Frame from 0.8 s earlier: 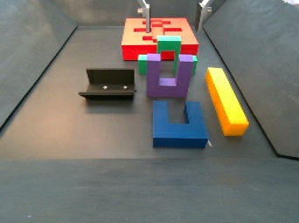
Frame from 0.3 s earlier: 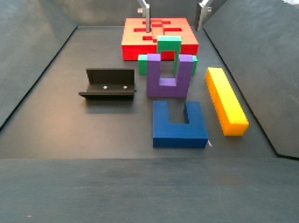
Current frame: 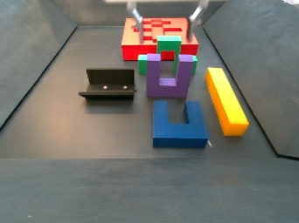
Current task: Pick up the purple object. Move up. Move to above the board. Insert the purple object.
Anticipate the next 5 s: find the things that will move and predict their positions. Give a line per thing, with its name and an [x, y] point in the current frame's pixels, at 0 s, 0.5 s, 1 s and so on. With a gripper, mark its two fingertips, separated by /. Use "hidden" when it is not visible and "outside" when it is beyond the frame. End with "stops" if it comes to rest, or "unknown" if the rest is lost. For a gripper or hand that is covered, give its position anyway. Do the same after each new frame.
gripper: [142, 40]/[185, 40] [122, 45]/[163, 45] [114, 51]/[152, 50] [123, 53]/[160, 52] [127, 63]/[163, 61] [132, 69]/[167, 68] [143, 70]/[159, 70] [142, 70]/[158, 69] [142, 70]/[158, 69] [142, 52]/[159, 51] outside

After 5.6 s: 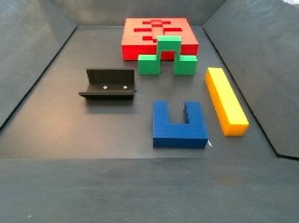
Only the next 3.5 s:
purple U-shaped block: hidden hidden hidden hidden [158, 2] [157, 9] [157, 12] [157, 15]
gripper: outside outside outside outside outside outside [141, 5]/[151, 5] [141, 14]/[151, 14]

